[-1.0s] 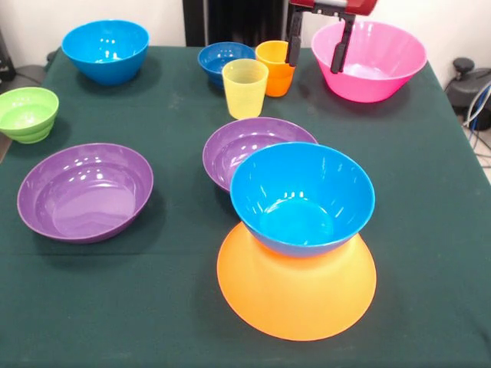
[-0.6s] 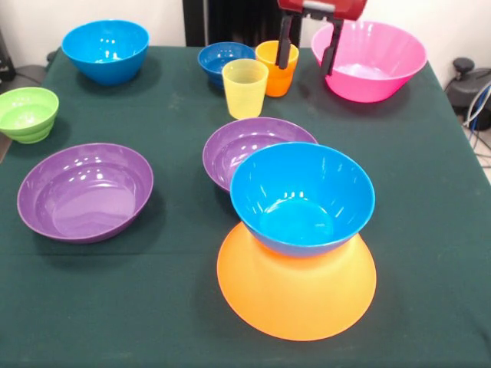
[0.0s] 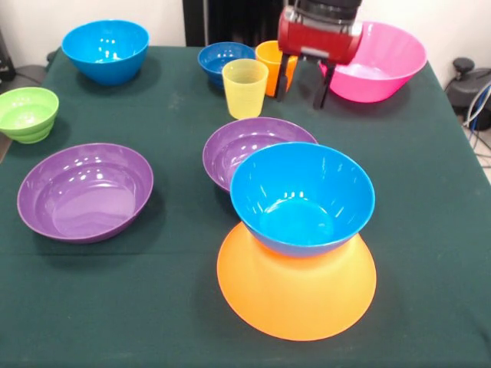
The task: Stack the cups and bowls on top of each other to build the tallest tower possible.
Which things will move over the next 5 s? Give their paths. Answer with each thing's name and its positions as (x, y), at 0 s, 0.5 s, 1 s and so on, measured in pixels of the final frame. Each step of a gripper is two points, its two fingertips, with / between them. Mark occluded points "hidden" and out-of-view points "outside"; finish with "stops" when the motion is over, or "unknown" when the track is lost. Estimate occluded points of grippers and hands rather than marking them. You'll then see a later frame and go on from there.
purple bowl: (261, 159) (261, 157) (264, 142) (262, 129) (248, 149) (243, 153) (243, 153) (243, 153) (242, 154) (238, 156) (235, 156)
red gripper with black fingers: (278, 100)/(318, 107) (273, 120)/(307, 128) (270, 132)/(302, 136) (274, 134)/(303, 141) (273, 128)/(306, 136) (275, 123)/(311, 133) (274, 151)/(313, 160) (275, 158)/(311, 167) (281, 159)/(306, 166) (285, 156)/(300, 161) (282, 153)/(297, 157)

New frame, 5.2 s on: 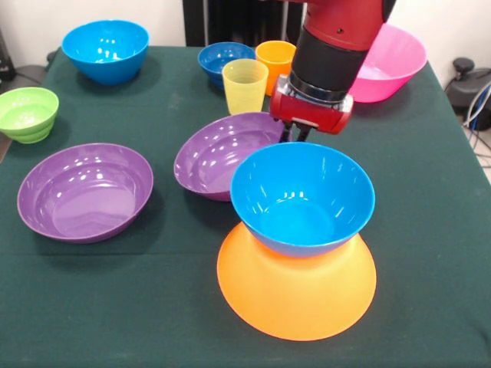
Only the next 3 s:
purple bowl: (234, 156) (204, 142) (160, 118) (135, 81) (143, 62) (178, 92) (213, 123)
red gripper with black fingers: (281, 151)/(295, 156) (251, 139)/(265, 147) (209, 114)/(222, 129) (187, 78)/(201, 96) (202, 55)/(218, 76) (249, 75)/(267, 101) (290, 100)/(310, 127)

